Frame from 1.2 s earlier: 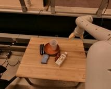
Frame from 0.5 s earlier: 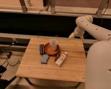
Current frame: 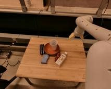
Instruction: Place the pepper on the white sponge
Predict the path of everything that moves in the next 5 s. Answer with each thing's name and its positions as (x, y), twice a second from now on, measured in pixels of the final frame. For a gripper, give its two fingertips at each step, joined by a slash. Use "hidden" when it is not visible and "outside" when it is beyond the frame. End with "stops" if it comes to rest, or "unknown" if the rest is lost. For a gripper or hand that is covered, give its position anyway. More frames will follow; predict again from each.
robot's right gripper: (70, 40)/(81, 40) (70, 40)/(81, 40) (67, 40)/(78, 39) (56, 43)/(66, 40) (58, 48)/(68, 45) (58, 49)/(68, 45) (53, 54)/(62, 50) (53, 56)/(61, 52) (52, 57)/(61, 52) (53, 59)/(61, 54) (54, 60)/(62, 56)

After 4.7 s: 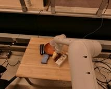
dark red pepper: (57, 57) (59, 56) (60, 56) (58, 56) (57, 54) (51, 55) (46, 57) (46, 58) stops
orange-brown bowl: (52, 49) (52, 49) (51, 48) (50, 48) stops
robot's right gripper: (54, 59)/(62, 55) (55, 59)/(61, 57) (57, 57)/(58, 57) (58, 55)/(59, 55) (57, 53)/(58, 53) (50, 55)/(51, 54) (44, 57)/(44, 57) (45, 59)/(45, 58) (45, 59)/(46, 58) (43, 61)/(48, 56) (42, 62)/(48, 55)

